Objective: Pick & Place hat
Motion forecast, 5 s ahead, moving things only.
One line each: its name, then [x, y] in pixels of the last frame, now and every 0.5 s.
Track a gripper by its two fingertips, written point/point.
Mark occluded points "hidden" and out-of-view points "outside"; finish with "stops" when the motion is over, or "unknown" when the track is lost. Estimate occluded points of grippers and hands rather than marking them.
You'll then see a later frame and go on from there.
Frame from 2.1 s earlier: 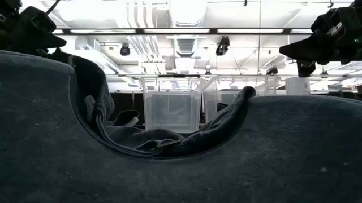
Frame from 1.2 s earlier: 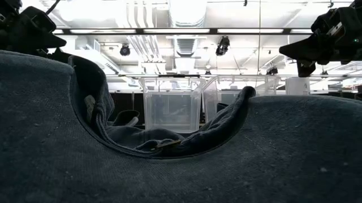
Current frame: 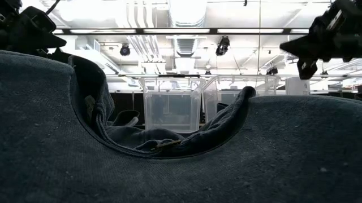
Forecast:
dark baseball cap: [261, 123] [261, 123] [261, 123] [261, 123] [261, 123] [261, 123] [261, 123] [259, 119] [242, 69] [223, 1] hidden
robot's left gripper: [78, 66]/[65, 52] [79, 65]/[65, 52] [81, 60]/[67, 47] stops
robot's right gripper: [281, 44]/[281, 44] [296, 7]/[296, 7] [327, 34]/[327, 34] [339, 56]/[340, 56] [313, 73]/[324, 82] [301, 98]/[315, 105] [290, 115]/[305, 120] [291, 123]/[296, 125] [285, 69]/[285, 69] outside outside

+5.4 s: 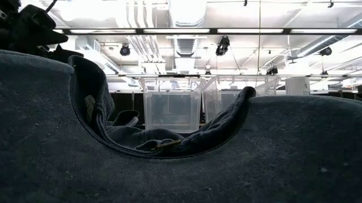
dark baseball cap: hidden [242, 5] [234, 30] [230, 53] [232, 64] [233, 75] [235, 89] [234, 101] hidden hidden hidden
robot's left gripper: [81, 59]/[68, 44] [81, 60]/[68, 44] [81, 60]/[68, 44] [81, 60]/[68, 44] [81, 60]/[68, 44] [81, 60]/[68, 44] [81, 60]/[68, 44] [81, 60]/[68, 44] [81, 60]/[68, 44] [80, 61]/[69, 43] [87, 56]/[80, 39]
robot's right gripper: outside outside [245, 32]/[245, 33] [241, 60]/[242, 60] [243, 74]/[243, 75] [243, 75]/[243, 76] [241, 77]/[246, 79] [244, 77]/[249, 80] [243, 75]/[250, 78] [234, 46]/[237, 50] [254, 13]/[254, 18]

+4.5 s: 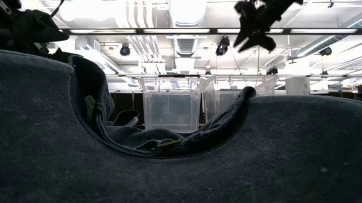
dark baseball cap: [109, 125] [109, 125] [109, 125] [109, 125] [109, 125] [109, 125] [109, 125] [109, 125] [108, 125] [108, 125] [105, 108]
robot's left gripper: [80, 61]/[69, 43] [87, 56]/[80, 39] [90, 43]/[84, 25] [87, 56]/[94, 46] [70, 74]/[86, 70] [65, 81]/[81, 80] [60, 95]/[77, 97] [61, 102]/[80, 105] [65, 115]/[86, 111] [71, 125]/[91, 119] [80, 121]/[81, 121]
robot's right gripper: [234, 46]/[237, 50] [254, 13]/[254, 18] [268, 14]/[268, 18] [267, 21]/[266, 25] stops

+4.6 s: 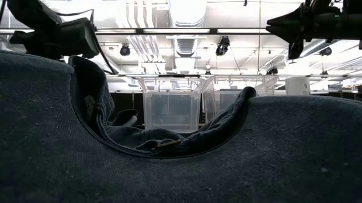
dark baseball cap: [107, 125] [104, 103] [100, 82] [119, 41] [116, 23] [106, 11] [96, 0] [132, 3] [168, 5] [190, 8] [191, 10]
robot's left gripper: [70, 126]/[87, 121] [81, 117]/[82, 117] [81, 72]/[81, 72] [104, 31]/[104, 31] [137, 6]/[137, 6] outside outside outside outside [175, 10]/[175, 10] [174, 12]/[174, 12]
robot's right gripper: [267, 23]/[266, 27] [267, 23]/[266, 27] [267, 24]/[266, 27] [267, 24]/[266, 27] [267, 24]/[266, 27] [267, 24]/[266, 28] [266, 30]/[265, 33] [266, 30]/[265, 34] [266, 14]/[266, 17] [250, 7]/[249, 15] [226, 7]/[228, 19]

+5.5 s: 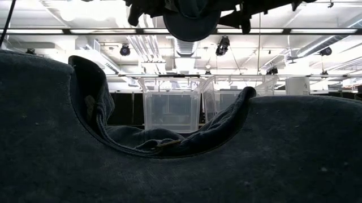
dark baseball cap: [192, 13] [195, 18] [198, 23] [212, 41] [228, 63] [235, 73] [238, 78] [240, 82] [239, 91] [240, 94] [240, 97]
robot's left gripper: [174, 11]/[174, 11] [174, 12]/[174, 12] [170, 18]/[172, 17] [159, 17]/[161, 16] [133, 30]/[135, 29] [119, 39]/[121, 38] [118, 43]/[120, 43] stops
robot's right gripper: [211, 11]/[214, 21] [199, 24]/[200, 25] [204, 24]/[204, 24] [225, 50]/[225, 50] [238, 64]/[238, 64] [244, 72]/[244, 73] [243, 72]/[245, 74] [243, 72]/[248, 75] [249, 74]/[254, 77] [250, 65]/[254, 68] [248, 70]/[251, 72]

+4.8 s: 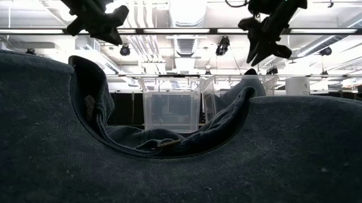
dark baseball cap: [240, 95] [240, 100] [240, 104] [240, 100] stops
robot's left gripper: [118, 43]/[120, 43] [119, 42]/[121, 42] [119, 42]/[121, 42] [119, 42]/[121, 41] [123, 43]/[125, 43] [120, 51]/[122, 50] [116, 46]/[118, 44] [116, 31]/[117, 26] [150, 22]/[154, 17] [148, 19]/[156, 15] outside
robot's right gripper: [248, 63]/[251, 65] [248, 79]/[250, 80] [243, 91]/[245, 92] [232, 82]/[234, 83] [249, 35]/[250, 37] [275, 25]/[275, 28] [284, 25]/[284, 28] [283, 37]/[283, 40] [284, 32]/[284, 35] [286, 26]/[285, 29] [286, 28]/[286, 31]

